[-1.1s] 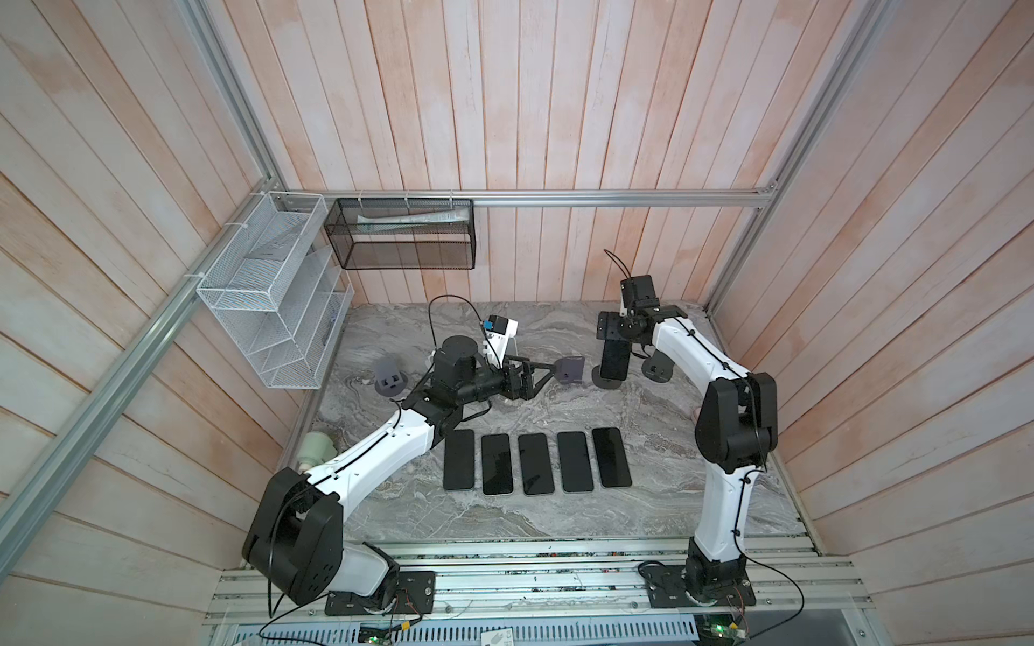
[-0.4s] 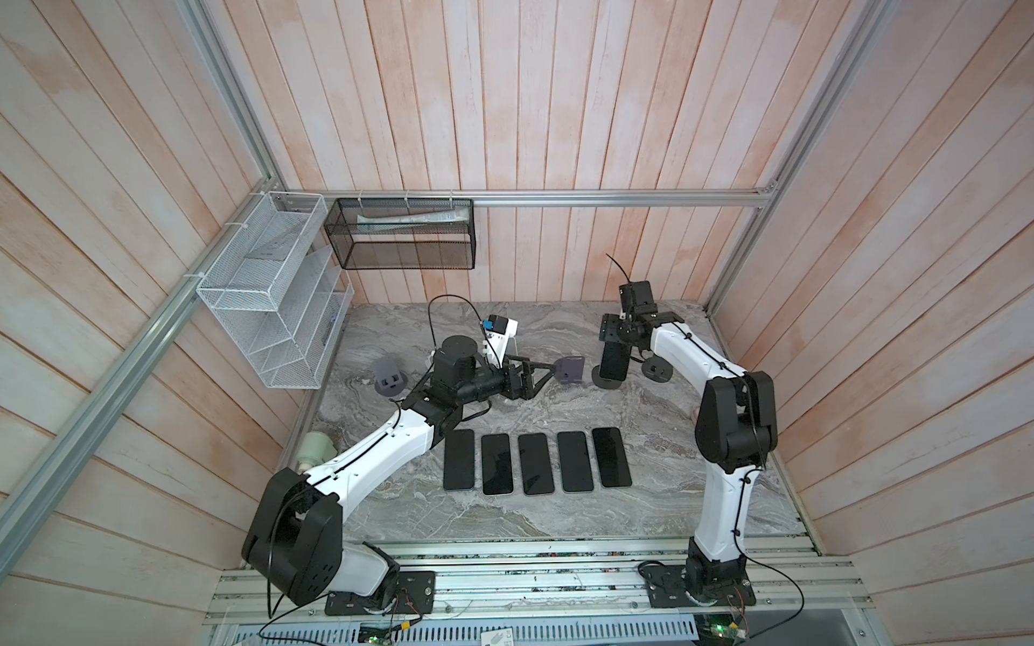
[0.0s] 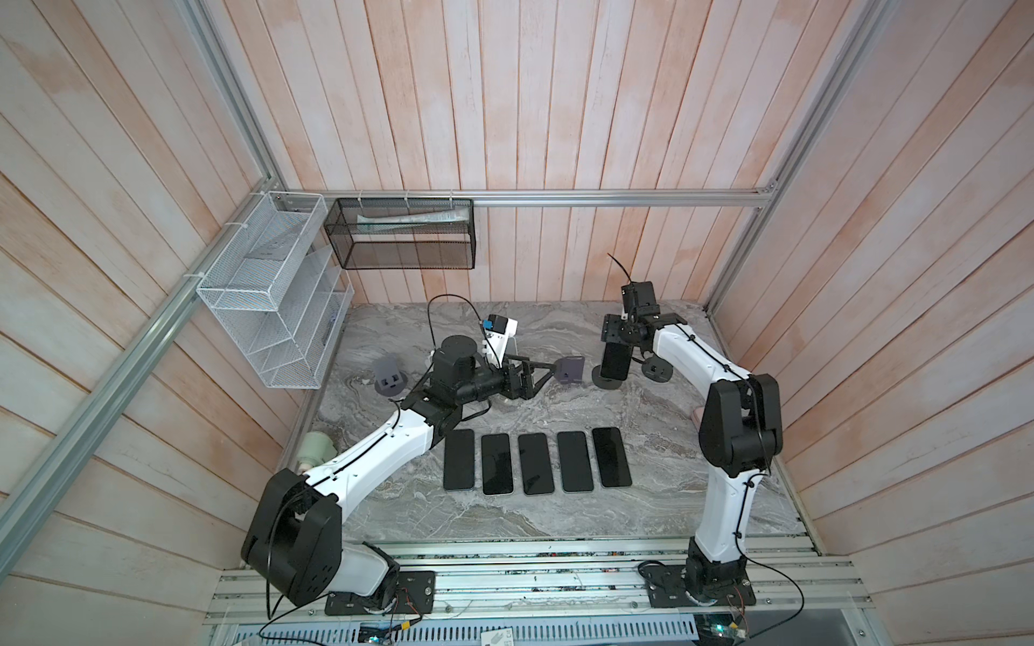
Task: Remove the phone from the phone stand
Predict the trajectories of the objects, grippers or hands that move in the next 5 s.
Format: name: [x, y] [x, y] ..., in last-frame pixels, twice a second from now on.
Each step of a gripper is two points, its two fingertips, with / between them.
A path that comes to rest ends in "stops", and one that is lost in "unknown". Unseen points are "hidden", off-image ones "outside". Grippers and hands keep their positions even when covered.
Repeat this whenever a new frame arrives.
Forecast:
black phone: [616, 357] [624, 349] [628, 357] [646, 398] [652, 424] [650, 439] [651, 455] stops
left gripper: [556, 367]/[553, 373] [556, 365]/[553, 371] [556, 365]/[553, 371] [556, 363]/[551, 369] [555, 361]/[550, 368] [555, 361]/[550, 367] [554, 360]/[549, 367] [554, 360]/[549, 366] [552, 358]/[548, 364] [538, 357]/[530, 365] [489, 374]/[467, 381]
right gripper: [606, 342]/[630, 344] [611, 339]/[638, 341] [614, 350]/[643, 352] [630, 390]/[660, 390] [635, 412]/[665, 412] [632, 422]/[662, 422] [632, 436]/[664, 434] [629, 437]/[662, 435] [628, 430]/[662, 427] [633, 411]/[668, 411] [642, 405]/[680, 407]

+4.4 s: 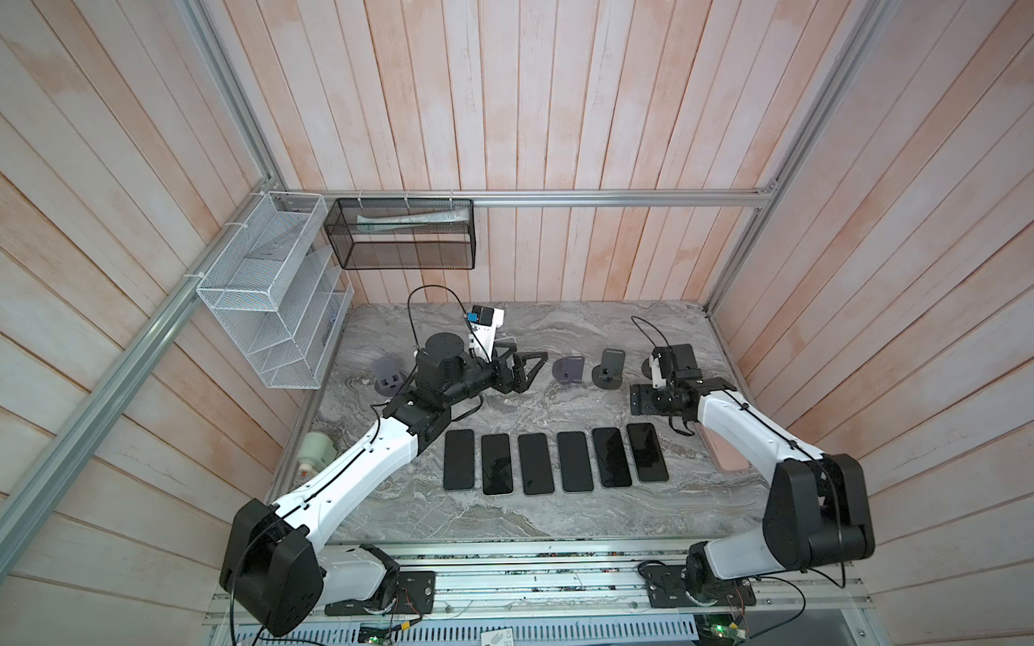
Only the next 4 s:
left gripper: [548, 354]/[543, 362] [499, 370]/[479, 378] [450, 387]/[416, 394] [411, 399]/[366, 406] [412, 392]/[368, 398] stops
right gripper: [632, 412]/[666, 412] [640, 406]/[678, 408] [649, 400]/[690, 404] [656, 395]/[700, 400] stops

